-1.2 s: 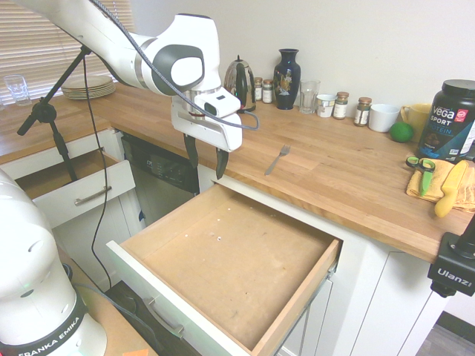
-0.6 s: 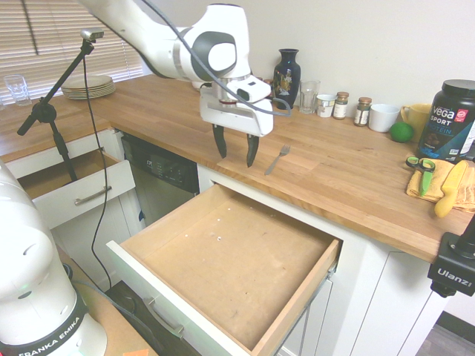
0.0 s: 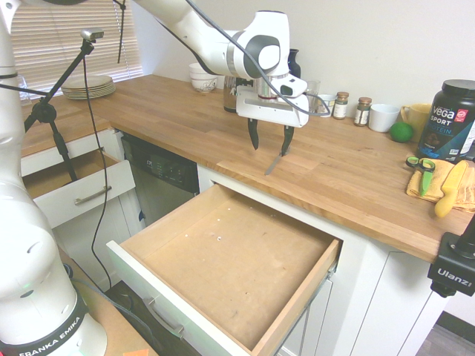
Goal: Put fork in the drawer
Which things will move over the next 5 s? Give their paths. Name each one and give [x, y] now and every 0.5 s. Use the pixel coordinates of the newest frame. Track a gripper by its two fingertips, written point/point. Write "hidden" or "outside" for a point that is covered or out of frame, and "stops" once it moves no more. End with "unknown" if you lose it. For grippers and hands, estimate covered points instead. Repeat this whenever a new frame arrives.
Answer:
metal fork: [278, 159] [278, 159] [278, 159] [278, 159] [278, 159] [276, 159] [276, 159] [277, 154] [277, 147] [272, 144] [249, 155]
gripper: [285, 153]/[261, 147] [291, 156]/[268, 149] [288, 158]/[266, 151] [288, 160]/[266, 153] [289, 158]/[272, 153] [284, 157]/[277, 154] [280, 155]/[279, 155] [282, 151]/[282, 151] [283, 144]/[283, 144] [277, 139]/[277, 139] [255, 151]/[255, 151]

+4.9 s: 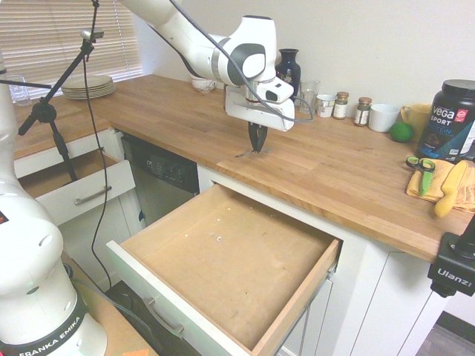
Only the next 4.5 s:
metal fork: [253, 152] [233, 168] [221, 186] [217, 205] [217, 227] [222, 244] [228, 252] [230, 255] stops
gripper: [260, 148]/[260, 148] [239, 162]/[239, 162] [229, 181]/[229, 181] [224, 200]/[224, 200] [224, 222]/[224, 222] [229, 240]/[229, 240] [234, 246]/[234, 246] [238, 247]/[238, 247] [243, 248]/[236, 244] [245, 246]/[229, 236]

